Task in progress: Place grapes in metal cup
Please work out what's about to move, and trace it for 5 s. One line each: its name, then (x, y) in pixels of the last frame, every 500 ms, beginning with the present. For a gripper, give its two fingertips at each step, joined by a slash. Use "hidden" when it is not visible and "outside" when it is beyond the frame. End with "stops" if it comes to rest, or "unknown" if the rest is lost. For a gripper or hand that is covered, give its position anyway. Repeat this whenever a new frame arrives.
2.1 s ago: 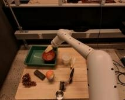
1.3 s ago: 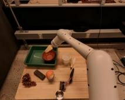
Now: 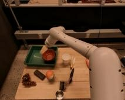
bunch of dark red grapes: (28, 81) (28, 81) (28, 81) (28, 81) (28, 81) (28, 81) (28, 81) (28, 81) (28, 81) (28, 81) (26, 73)
robot's right gripper: (48, 45)/(42, 53) (34, 50)/(29, 63) (33, 52)/(28, 65) (31, 57)/(25, 70) (27, 68)/(22, 83) (25, 72)/(19, 86) (27, 73)/(19, 86) (29, 72)/(20, 84) (28, 74)/(22, 81) (24, 75)/(23, 76) (23, 68)/(22, 69)

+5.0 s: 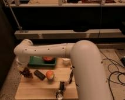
bunch of dark red grapes: (26, 73) (30, 66) (41, 65) (47, 67) (48, 71) (48, 77) (49, 80) (49, 80) (49, 80) (52, 80) (53, 80)
robot's right gripper: (23, 68)/(22, 69) (28, 60)/(27, 61) (41, 58)/(40, 59) (47, 61)/(46, 61) (47, 63)/(46, 64) (48, 71)/(47, 72) (49, 74)/(48, 75) (49, 75)/(48, 76) (49, 75)/(48, 76) (50, 75)/(50, 76) (55, 74)/(54, 75)

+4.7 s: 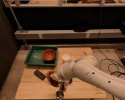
bunch of dark red grapes: (53, 80) (54, 80) (56, 81) (57, 84) (56, 94) (57, 92) (59, 85) (59, 80) (58, 79) (57, 84) (57, 89)
robot's right gripper: (54, 74)/(53, 75) (55, 74)/(54, 75) (55, 75)/(55, 76) (58, 77)/(57, 78) (60, 88)/(59, 89) (60, 88)/(60, 89) (60, 79)/(59, 80) (59, 74)/(59, 74) (59, 73)/(58, 74) (58, 79)/(58, 80) (60, 83)/(59, 84)

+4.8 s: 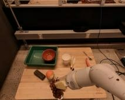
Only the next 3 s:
bunch of dark red grapes: (56, 89) (58, 88) (59, 88) (58, 88) (58, 88) (59, 89) (58, 90)
robot's right gripper: (59, 83)/(58, 84) (61, 82)/(60, 83) (61, 82)/(60, 83) (61, 82)/(60, 83) (61, 83)/(60, 83) (61, 84)/(61, 84) (61, 84)/(60, 85)

